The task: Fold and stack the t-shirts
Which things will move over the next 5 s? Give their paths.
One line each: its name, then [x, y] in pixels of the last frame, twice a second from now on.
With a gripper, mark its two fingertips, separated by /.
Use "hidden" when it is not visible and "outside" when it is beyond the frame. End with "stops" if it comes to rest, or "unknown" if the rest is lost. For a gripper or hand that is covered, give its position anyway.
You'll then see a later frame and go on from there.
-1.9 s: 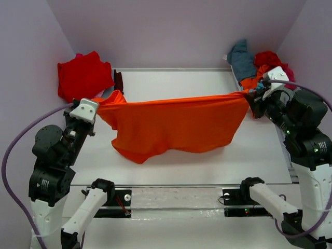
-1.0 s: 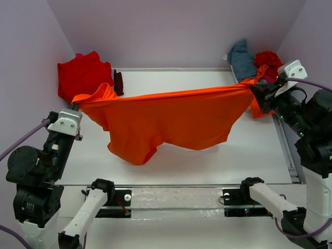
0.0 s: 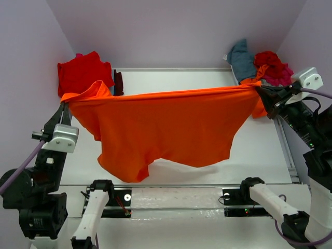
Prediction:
orange t-shirt: [158, 127] [164, 129] [166, 130] [165, 131] stops
robot's left gripper: [66, 96]/[66, 96] [100, 83]/[100, 83] [114, 91]/[114, 91] [124, 83]/[124, 83] [128, 91]/[128, 91] [128, 90]/[128, 90] [125, 94]/[125, 94] [124, 94]/[124, 94] [113, 84]/[127, 89] [114, 106]/[125, 111] [119, 122]/[124, 124]
robot's right gripper: [261, 82]/[261, 82] [239, 85]/[239, 85] [223, 96]/[223, 96] [218, 95]/[218, 95] [215, 95]/[215, 95] [212, 94]/[212, 94] [205, 92]/[213, 90] [202, 93]/[214, 90] [204, 95]/[217, 92] [208, 108]/[212, 108] [209, 117]/[210, 117]

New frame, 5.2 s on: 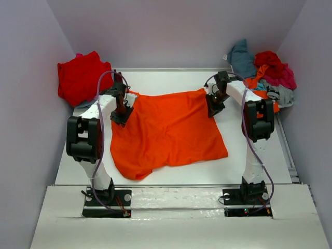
orange t-shirt: [163, 132] [163, 132] [163, 132] [170, 131] [178, 130] stops
robot's left gripper: [119, 124]/[124, 126] [120, 128]/[125, 130] [122, 126]/[127, 128] [124, 126]/[129, 129] [129, 126]/[134, 128] [130, 108]/[136, 112] [131, 91]/[138, 95] [127, 86]/[135, 90] [131, 85]/[139, 89] [133, 85]/[141, 89] [139, 89]/[147, 93]
robot's right gripper: [209, 117]/[210, 117] [205, 119]/[206, 119] [207, 120]/[208, 119] [216, 118]/[217, 118] [225, 119]/[226, 119] [225, 104]/[229, 104] [222, 90]/[228, 89] [222, 88]/[227, 87] [221, 88]/[226, 88] [220, 91]/[225, 91] [218, 92]/[223, 91]

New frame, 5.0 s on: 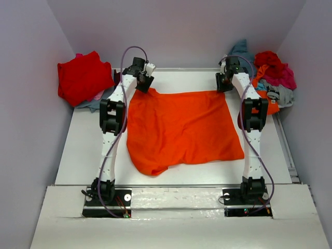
orange t-shirt: [180, 130] [180, 130] [179, 128] [178, 126] [175, 125] [175, 130] [176, 134] stops
robot's left gripper: [139, 89]/[146, 92] [145, 92]/[146, 93] [145, 93]/[145, 93] [140, 88]/[140, 88] [137, 89]/[137, 89] [135, 100]/[135, 100] [138, 114]/[138, 114] [137, 122]/[137, 122] [138, 126]/[138, 127] [138, 122]/[141, 125] [139, 120]/[142, 122]
robot's right gripper: [218, 92]/[223, 91] [218, 92]/[222, 91] [219, 92]/[219, 92] [220, 89]/[220, 89] [220, 92]/[220, 92] [220, 96]/[220, 96] [220, 101]/[220, 101] [220, 110]/[220, 110] [216, 110]/[223, 109] [214, 108]/[221, 107] [215, 109]/[220, 109]

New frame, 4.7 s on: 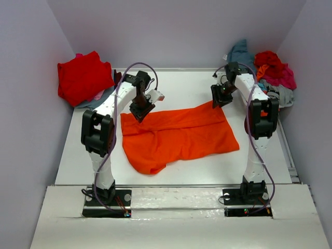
robot's right gripper: [213, 108]/[219, 107] [216, 111]/[220, 110] [217, 118]/[221, 118] [218, 118]/[221, 117] [217, 117]/[220, 116] [216, 115]/[219, 114] [216, 115]/[218, 115] [217, 117]/[217, 117] [220, 115]/[220, 115] [221, 118]/[221, 118] [223, 122]/[223, 122]

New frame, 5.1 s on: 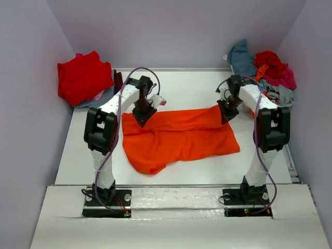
robot's left gripper: [141, 125]/[143, 127] [142, 126]/[144, 128] [141, 127]/[143, 129] [141, 127]/[143, 129] [141, 127]/[143, 129] [141, 127]/[143, 129] [141, 127]/[143, 129] [141, 127]/[143, 129] [141, 127]/[143, 130] [141, 129]/[143, 131] [137, 135]/[139, 137]
robot's right gripper: [223, 124]/[223, 124] [219, 128]/[226, 127] [219, 125]/[224, 124] [219, 126]/[224, 125] [222, 130]/[226, 129] [223, 129]/[225, 129] [225, 129]/[225, 129] [226, 131]/[226, 131] [226, 134]/[228, 134] [223, 133]/[230, 132] [223, 135]/[228, 134]

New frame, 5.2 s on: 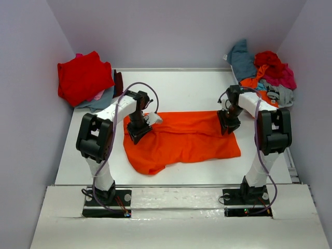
robot's left gripper: [134, 140]/[137, 144] [133, 141]/[137, 147] [137, 138]/[140, 144] [138, 139]/[142, 145] [139, 140]/[142, 146] [138, 140]/[142, 146] [137, 140]/[141, 146] [137, 140]/[140, 147] [137, 141]/[141, 148] [141, 140]/[146, 147] [141, 143]/[145, 150]
robot's right gripper: [222, 134]/[228, 133] [222, 134]/[228, 133] [222, 134]/[227, 133] [222, 134]/[227, 133] [223, 134]/[226, 134] [223, 134]/[226, 134] [226, 135]/[226, 135] [228, 134]/[228, 134] [228, 125]/[228, 125] [227, 123]/[227, 123] [229, 122]/[229, 122]

